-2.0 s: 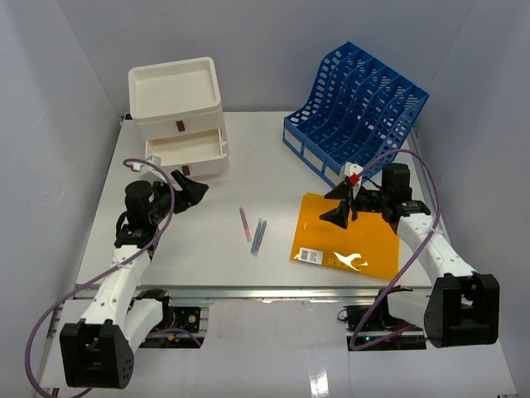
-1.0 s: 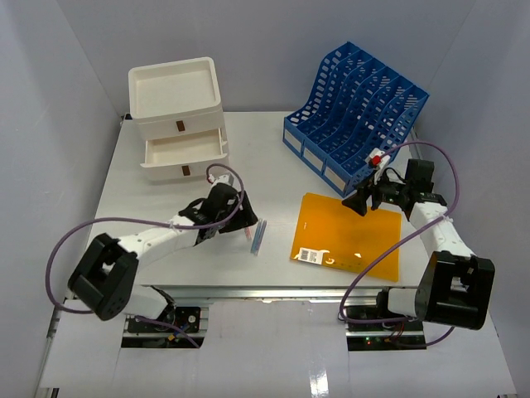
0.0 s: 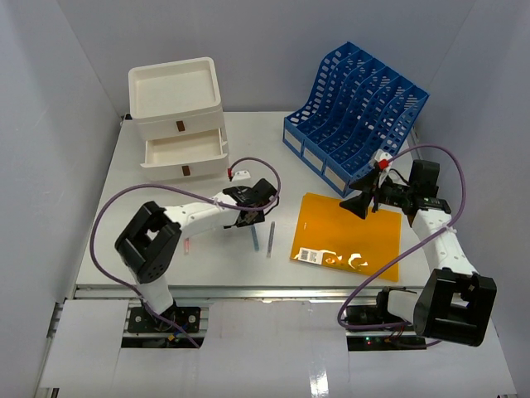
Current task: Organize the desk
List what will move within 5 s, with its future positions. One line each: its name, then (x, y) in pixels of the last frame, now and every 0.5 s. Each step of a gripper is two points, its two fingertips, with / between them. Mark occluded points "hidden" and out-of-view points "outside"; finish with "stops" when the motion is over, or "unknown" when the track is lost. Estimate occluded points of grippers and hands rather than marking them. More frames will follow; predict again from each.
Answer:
pink highlighter pen: (187, 237) (147, 237) (123, 235) (122, 235) (123, 235) (126, 235) stops
robot's left gripper: (229, 220)/(250, 216) (120, 244)/(132, 225) (109, 248)/(120, 230) (110, 244)/(121, 226) (118, 236)/(130, 216) (121, 233)/(135, 215) (121, 235)/(136, 218) (124, 234)/(134, 223) (125, 232)/(135, 221) (127, 229)/(134, 221) (130, 224)/(135, 219)
robot's right gripper: (339, 203)/(349, 186) (344, 204)/(352, 186) (353, 208)/(360, 191) (353, 210)/(359, 193) (351, 214)/(356, 197) stops

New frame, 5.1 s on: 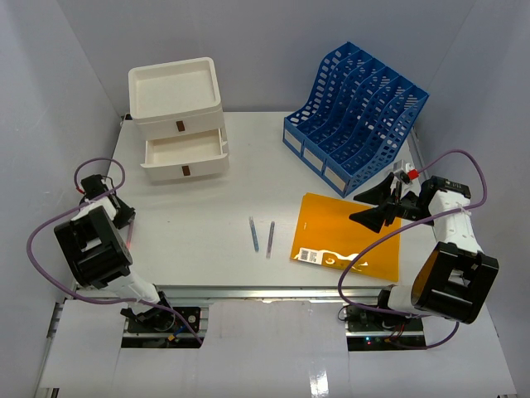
pink highlighter pen: (130, 235) (130, 236) (136, 237) (135, 237) (142, 237) (151, 238) (158, 232) (167, 208) (174, 176) (177, 149) (194, 149)
robot's left gripper: (130, 224)/(134, 219) (129, 224)/(139, 213) (132, 230)/(144, 221) (132, 231)/(145, 224) (139, 227)/(143, 225) (142, 225)/(144, 224) (148, 219)/(150, 218) (161, 199)/(162, 197) (153, 147)/(154, 144) (161, 142)/(161, 139) (161, 139)/(162, 121)
robot's right gripper: (349, 215)/(354, 197) (349, 215)/(354, 197) (348, 217)/(353, 198) (351, 206)/(356, 188) (353, 201)/(357, 184) (353, 203)/(358, 185) (352, 209)/(357, 188) (349, 218)/(355, 195) (347, 217)/(352, 195) (341, 219)/(343, 197) (308, 238)/(301, 208)

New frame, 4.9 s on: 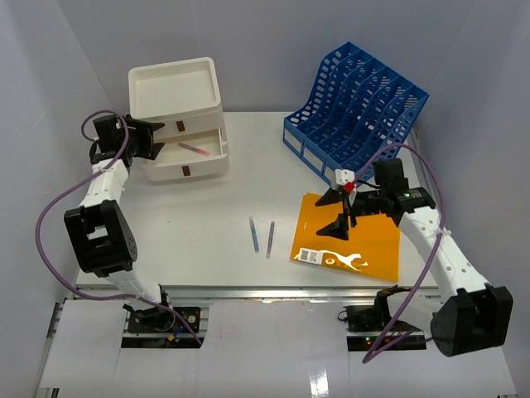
purple highlighter pen: (270, 240) (270, 240) (270, 240) (270, 240) hidden (199, 122) (191, 138) (196, 150) (196, 153) hidden hidden
robot's left gripper: (162, 142)/(162, 124) (160, 135)/(169, 118) (170, 194)/(187, 186) (174, 208)/(191, 199) (178, 216)/(193, 205) (185, 227)/(198, 214) (188, 232)/(199, 219) (195, 239)/(203, 224) (216, 246)/(227, 233) (227, 241)/(247, 229) (242, 235)/(259, 228)
robot's right gripper: (315, 232)/(314, 205) (293, 257)/(271, 239) (278, 245)/(262, 234) (275, 242)/(269, 238) (278, 238)/(276, 236) (228, 148)/(228, 144) (190, 141)/(190, 138) (191, 151)/(198, 131) (279, 170)/(283, 140) (320, 215)/(328, 194) (330, 212)/(341, 192)

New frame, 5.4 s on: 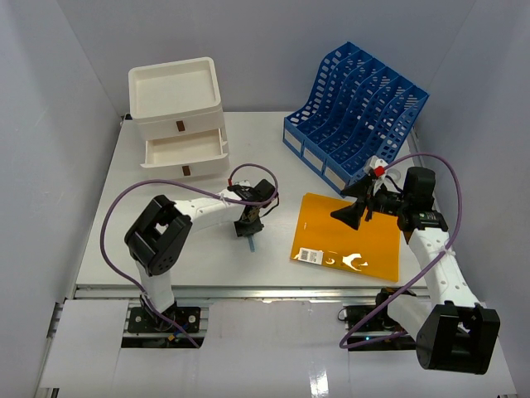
blue highlighter pen: (250, 235) (221, 197) (189, 160) (189, 148) (193, 152) (195, 152) (195, 152) (195, 152) (195, 151) (195, 150) (197, 145)
robot's left gripper: (244, 234)/(251, 232) (241, 224)/(243, 224) (183, 154)/(184, 153) (181, 148)/(182, 135) (180, 138)/(185, 117) (186, 182)/(195, 166) (186, 194)/(192, 179) (184, 186)/(185, 180) (181, 172)/(181, 168) (184, 177)/(185, 173) (186, 177)/(187, 173)

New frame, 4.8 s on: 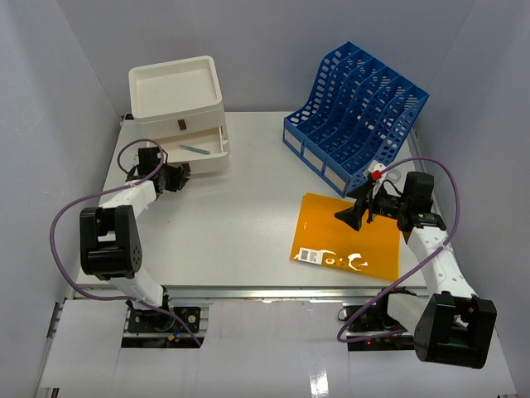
blue highlighter pen: (195, 149) (201, 138) (207, 125) (207, 129) (211, 135) (214, 137) (214, 135) hidden hidden hidden hidden
white drawer cabinet: (179, 115) (181, 109) (183, 102) (185, 107) stops
white drawer with brown handle: (186, 153) (191, 144) (196, 135) (199, 143) (200, 147) (199, 145) (197, 140) (195, 136) stops
robot's left gripper: (186, 177)/(187, 173) (189, 176)/(191, 169) (196, 159)/(198, 148) (195, 169)/(198, 158) (192, 168)/(193, 157) (235, 176)/(235, 164) (222, 144)/(221, 132) (219, 143)/(220, 132) (213, 139)/(214, 134) (202, 134)/(204, 128) (206, 147)/(210, 139)

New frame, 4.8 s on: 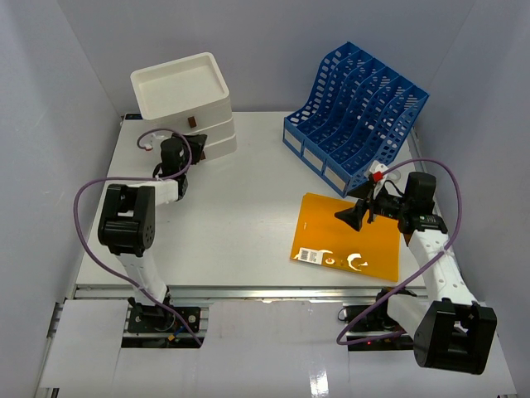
white drawer with brown handle: (198, 150) (198, 150) (198, 150) (198, 150) (198, 150) (197, 150) (199, 153) (204, 163) stops
robot's left gripper: (203, 141)/(205, 135) (203, 160)/(211, 152) (196, 186)/(210, 174) (201, 169)/(216, 163) (197, 158)/(210, 153) (198, 152)/(201, 150) (201, 161)/(202, 160) (205, 179)/(212, 175) (204, 175)/(223, 168) (203, 192)/(221, 188) (201, 198)/(219, 193)
robot's right gripper: (335, 213)/(347, 193) (343, 202)/(358, 186) (379, 179)/(403, 181) (364, 185)/(381, 181) (364, 188)/(378, 181) (363, 188)/(377, 181) (364, 190)/(377, 183) (368, 188)/(385, 185) (388, 183)/(409, 193) (403, 168)/(421, 182) (399, 170)/(413, 180)

